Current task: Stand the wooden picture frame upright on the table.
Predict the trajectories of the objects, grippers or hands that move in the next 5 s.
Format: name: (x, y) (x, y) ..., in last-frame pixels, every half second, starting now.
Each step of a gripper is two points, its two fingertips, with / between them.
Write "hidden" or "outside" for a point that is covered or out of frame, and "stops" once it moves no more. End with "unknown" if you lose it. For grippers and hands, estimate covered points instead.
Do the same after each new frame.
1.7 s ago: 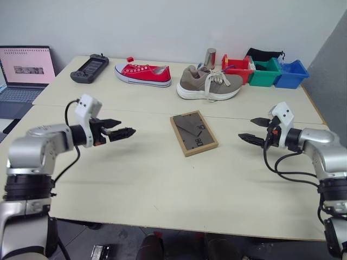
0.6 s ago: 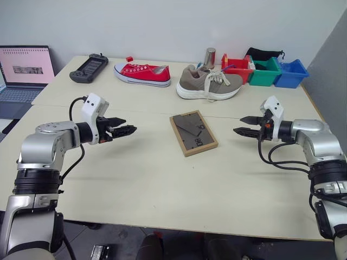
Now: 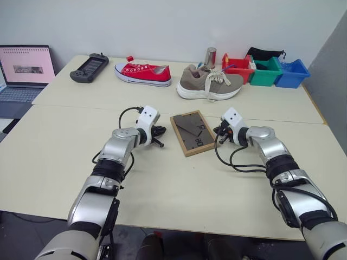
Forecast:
wooden picture frame: (194, 133) (185, 142) (182, 150) (185, 156) (186, 158) (185, 159) (185, 159) (185, 159) (184, 158) (184, 157) (182, 155)
left gripper: (166, 129)/(165, 128) (165, 138)/(164, 138) (165, 148)/(164, 148) (166, 157)/(165, 155) (166, 158)/(165, 157) (163, 156)/(162, 156) (155, 148)/(153, 146) (156, 155)/(152, 154) (165, 158)/(160, 158) (175, 159)/(169, 160) (178, 162)/(172, 163)
right gripper: (213, 130)/(215, 129) (204, 142)/(205, 141) (200, 149)/(201, 149) (203, 152)/(204, 152) (204, 155)/(205, 155) (210, 158)/(211, 157) (226, 152)/(227, 151) (225, 149)/(226, 148) (216, 154)/(217, 153) (205, 161)/(206, 160) (201, 160)/(202, 160)

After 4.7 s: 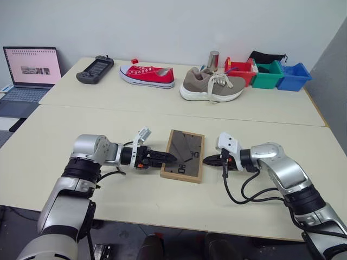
wooden picture frame: (183, 156) (181, 154) (178, 153) (177, 143) (180, 131) (182, 129) (181, 130) (181, 129) (182, 129) (179, 132) (178, 137)
left gripper: (177, 159)/(170, 161) (179, 164)/(173, 165) (180, 168)/(176, 169) (181, 161)/(178, 162) (185, 152)/(182, 152) (187, 151)/(184, 151) (186, 152)/(183, 153) (187, 151)/(184, 152) (188, 152)/(185, 153) (186, 154)/(183, 155) (184, 157)/(181, 159)
right gripper: (203, 161)/(204, 160) (200, 160)/(201, 159) (197, 160)/(199, 159) (206, 148)/(207, 147) (196, 133)/(200, 125) (179, 129)/(187, 115) (178, 134)/(186, 116) (189, 134)/(193, 117) (189, 139)/(194, 120) (206, 138)/(210, 121) (213, 144)/(215, 120)

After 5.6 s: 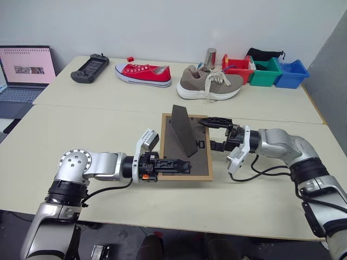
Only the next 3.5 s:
wooden picture frame: (186, 147) (188, 147) (189, 144) (188, 142) (195, 128) (191, 110) (175, 123) (181, 126)
left gripper: (191, 166)/(188, 168) (193, 166)/(189, 168) (195, 163)/(191, 166) (193, 156)/(184, 163) (169, 144)/(163, 146) (151, 129)/(136, 119) (153, 139)/(138, 127) (155, 138)/(139, 126)
right gripper: (197, 144)/(197, 122) (193, 139)/(192, 133) (195, 136)/(193, 131) (194, 136)/(193, 132) (201, 133)/(201, 120) (191, 120)/(199, 113) (176, 131)/(183, 126) (177, 144)/(188, 135)

